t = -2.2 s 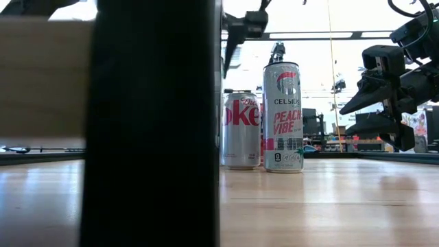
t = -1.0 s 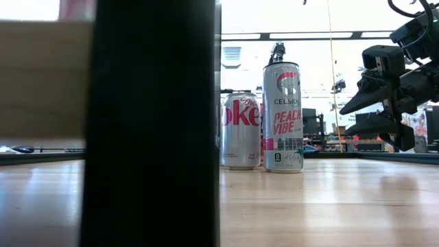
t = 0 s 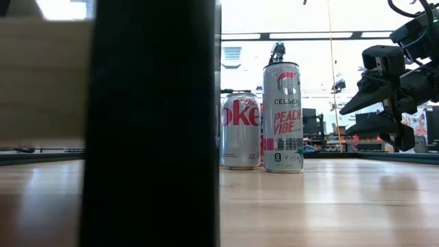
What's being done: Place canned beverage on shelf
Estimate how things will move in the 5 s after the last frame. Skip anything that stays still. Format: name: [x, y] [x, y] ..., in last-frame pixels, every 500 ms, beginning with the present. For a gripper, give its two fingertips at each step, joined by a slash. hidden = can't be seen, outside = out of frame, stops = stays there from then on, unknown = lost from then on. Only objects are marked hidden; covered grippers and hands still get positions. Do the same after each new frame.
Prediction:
white and green Celsius can: [111, 14] [56, 3] [55, 0] [54, 0] [54, 0] [55, 0] [48, 2] [45, 3] stops

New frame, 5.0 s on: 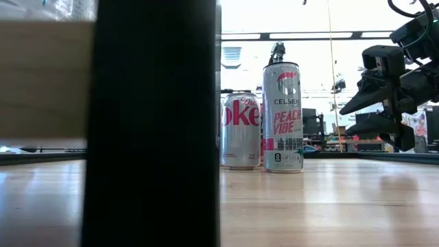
white and green Celsius can: [43, 3] [31, 17] [29, 17] [33, 17] [43, 14] [33, 17] stops
left gripper: outside outside outside outside outside outside outside outside outside [252, 45]/[196, 45] [256, 84]/[200, 86]

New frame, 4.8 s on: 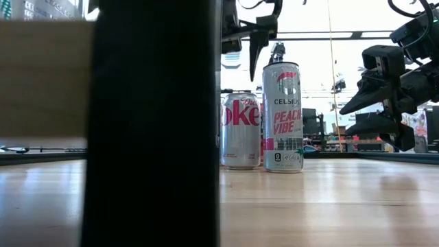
silver Diet Coke can: [241, 131] [241, 131] [241, 131] [238, 131] [221, 128] [206, 62] hidden hidden hidden hidden hidden
left gripper: [252, 82]/[198, 82] [261, 88]/[204, 91] [262, 110]/[206, 112] [258, 115]/[209, 115] [242, 113]/[201, 110] [226, 36]/[187, 36] [195, 21]/[154, 21] [178, 17]/[137, 17] stops

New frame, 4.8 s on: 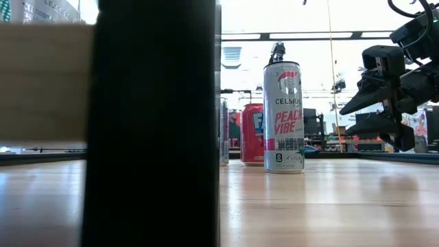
left gripper: [175, 17]/[134, 17] [175, 17]/[134, 17] [178, 17]/[130, 17] [180, 17]/[128, 17] [183, 17]/[128, 17] [193, 25]/[138, 25] [219, 49]/[169, 51] [253, 67]/[205, 77] [269, 82]/[228, 94] [272, 99]/[241, 108] [271, 104]/[242, 111]

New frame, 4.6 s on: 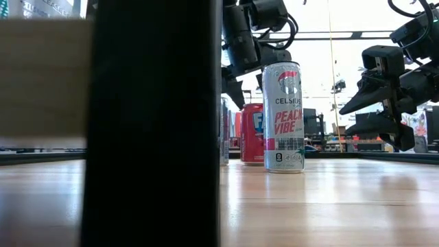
red Fanta can: [257, 134] [255, 134] [254, 134] [252, 134] [252, 134] [251, 126] hidden hidden hidden hidden hidden
left gripper: [273, 103]/[244, 111] [270, 104]/[242, 111] [267, 105]/[241, 111] [264, 106]/[239, 111] [264, 116]/[238, 120] [261, 114]/[236, 116] [232, 113]/[207, 112] [200, 102]/[174, 101] [182, 80]/[152, 80] [164, 65]/[133, 65] [152, 59]/[121, 59]

